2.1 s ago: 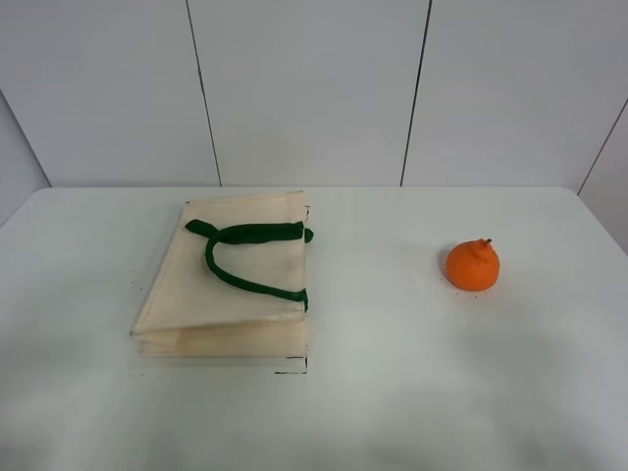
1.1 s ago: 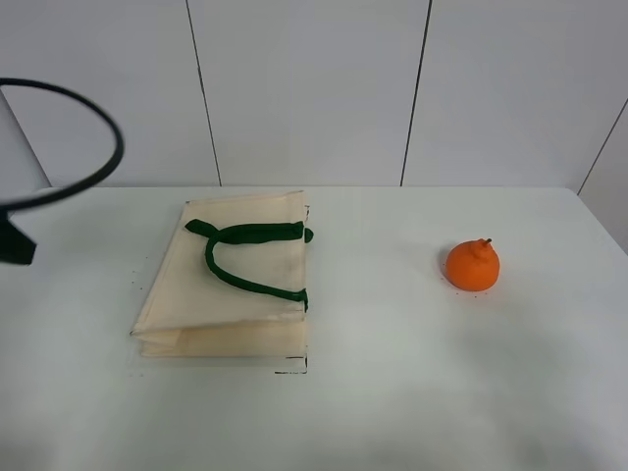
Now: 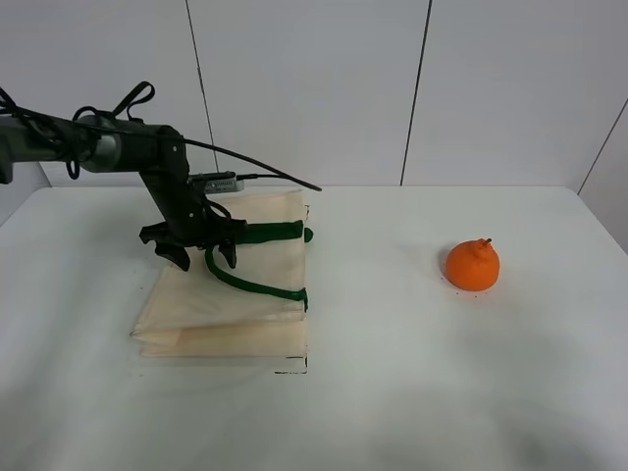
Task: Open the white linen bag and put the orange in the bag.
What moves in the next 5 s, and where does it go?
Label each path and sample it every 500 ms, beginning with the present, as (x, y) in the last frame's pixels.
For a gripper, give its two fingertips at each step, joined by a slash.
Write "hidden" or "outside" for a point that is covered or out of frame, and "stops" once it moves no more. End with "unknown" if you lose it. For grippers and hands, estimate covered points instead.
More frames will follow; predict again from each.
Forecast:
white linen bag with green handles: (231, 277) (231, 277) (232, 274) (237, 264) (243, 250) stops
orange: (472, 266) (472, 266) (472, 266) (472, 266) (472, 266) (472, 266) (472, 266) (472, 266) (473, 256) (374, 171) (272, 198)
left gripper: (186, 270)/(234, 268) (202, 270)/(224, 268) (211, 192)/(216, 190) (204, 114)/(210, 112) (193, 72)/(201, 70) (191, 66)/(199, 63) stops
right gripper: outside outside outside outside outside outside (453, 242)/(512, 238) (445, 269)/(501, 264) (463, 259)/(485, 252) (363, 174)/(385, 166) (262, 202)/(284, 193)

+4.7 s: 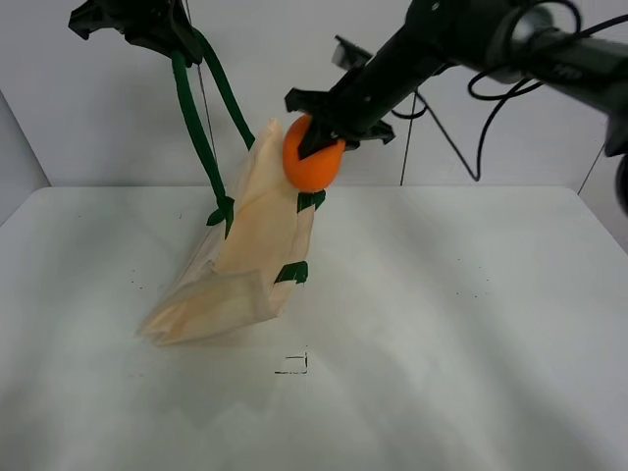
white linen bag with green handles: (244, 248) (243, 250) (246, 249) (247, 249) (247, 249) (247, 249) (247, 249) (247, 249) (248, 250) (249, 259) (250, 273)
orange: (312, 154) (253, 222) (244, 248) (240, 258) (240, 258) (240, 258) (240, 258) (240, 258) (241, 259) (241, 260) hidden
left gripper: (191, 66)/(199, 63) (191, 66)/(199, 63) (191, 66)/(199, 64) (192, 67)/(200, 64) (192, 67)/(200, 64) (192, 67)/(200, 64) (192, 67)/(200, 64) (192, 67)/(200, 64) (193, 69)/(201, 66) (211, 106)/(219, 103) (238, 167)/(257, 163)
right gripper: (300, 157)/(323, 149) (259, 220)/(285, 211) (325, 218)/(373, 208) (410, 207)/(468, 203) (460, 206)/(523, 205) outside outside outside outside outside outside

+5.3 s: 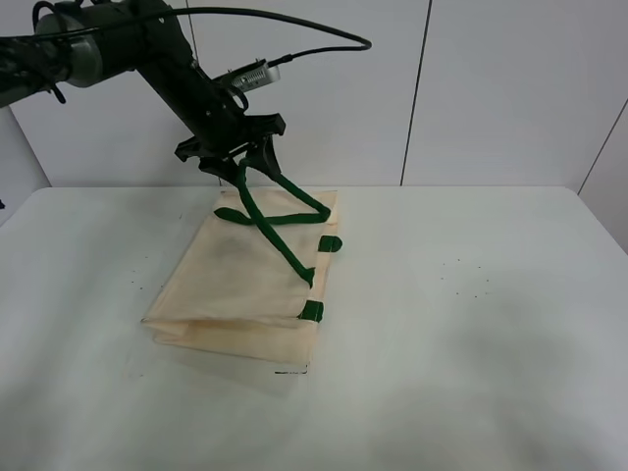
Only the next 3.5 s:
left gripper: (242, 186)/(278, 181) (172, 197)/(213, 194) (125, 205)/(170, 203) (79, 227)/(128, 222) (0, 290)/(53, 285) outside outside outside

